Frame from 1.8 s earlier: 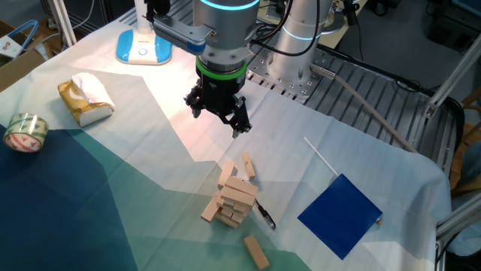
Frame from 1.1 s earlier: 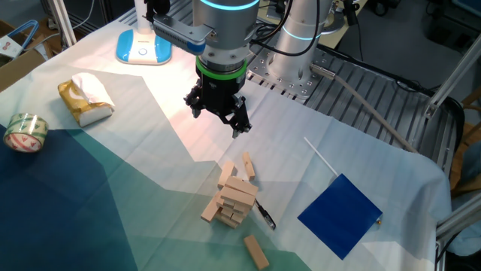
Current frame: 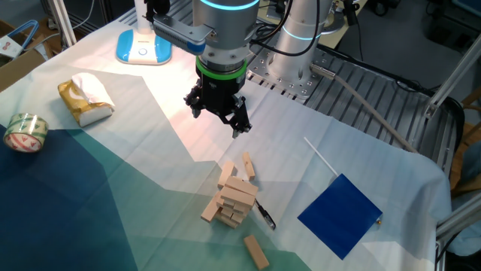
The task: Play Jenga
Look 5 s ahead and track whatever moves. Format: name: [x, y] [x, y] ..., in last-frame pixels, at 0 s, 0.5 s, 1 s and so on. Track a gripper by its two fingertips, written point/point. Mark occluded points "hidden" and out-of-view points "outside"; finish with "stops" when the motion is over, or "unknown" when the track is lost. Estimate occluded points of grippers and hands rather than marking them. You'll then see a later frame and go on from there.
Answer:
gripper: [235, 135]/[198, 116] [230, 136]/[203, 120] [221, 133]/[213, 125] [217, 128]/[217, 128] [222, 133]/[222, 133] [215, 149]/[215, 149] [208, 160]/[208, 160] [201, 170]/[201, 170] [196, 172]/[196, 172] [192, 174]/[192, 174] [192, 175]/[192, 175]

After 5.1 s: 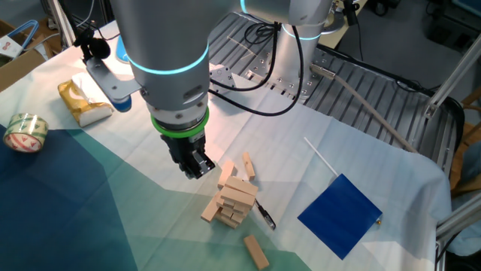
gripper: [192, 175]/[192, 175] [192, 174]/[192, 174] [192, 174]/[192, 174] [192, 174]/[192, 174] [192, 174]/[192, 174] [193, 173]/[193, 173] [192, 174]/[192, 174] [191, 176]/[191, 176] [194, 187]/[194, 187] [196, 193]/[196, 193] [205, 202]/[205, 202]

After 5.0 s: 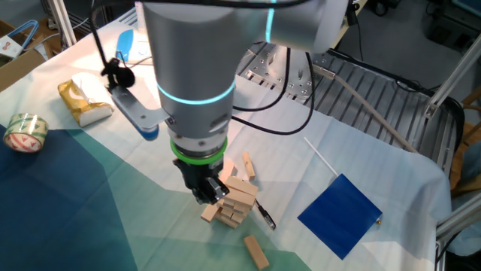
gripper: [205, 202]/[205, 202] [205, 208]/[205, 208] [202, 211]/[202, 211] [203, 212]/[203, 212] [209, 215]/[203, 209] [208, 219]/[203, 212] [209, 219]/[204, 213] [210, 223]/[201, 213] [211, 226]/[200, 213] stops

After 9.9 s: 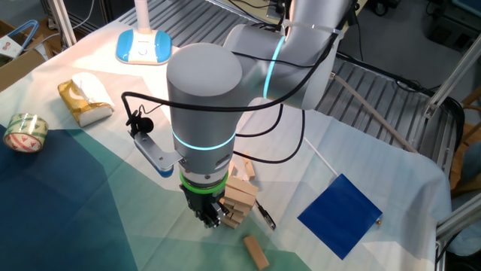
wooden Jenga block: hidden [213, 206] [212, 206] [212, 206] [210, 206] [209, 205] [206, 204] [196, 200] [186, 196] [179, 193] [175, 193]
gripper: [208, 224]/[202, 217] [207, 225]/[200, 217] [207, 224]/[200, 217] [206, 224]/[199, 217] [205, 224]/[198, 217] [204, 223]/[197, 216] [201, 223]/[194, 216] [193, 221]/[186, 215] [182, 217]/[175, 211] [174, 210]/[167, 204] [171, 210]/[163, 204]

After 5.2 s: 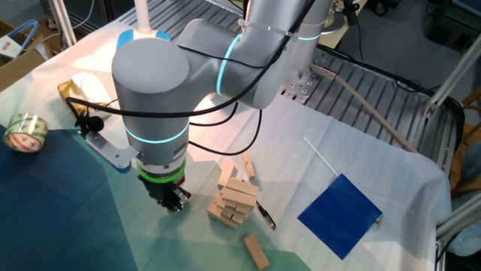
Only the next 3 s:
gripper: [171, 210]/[163, 204] [173, 212]/[161, 201] [176, 214]/[158, 199] [181, 209]/[167, 197] [180, 195]/[180, 195] [182, 177]/[182, 177] [184, 174]/[184, 174]

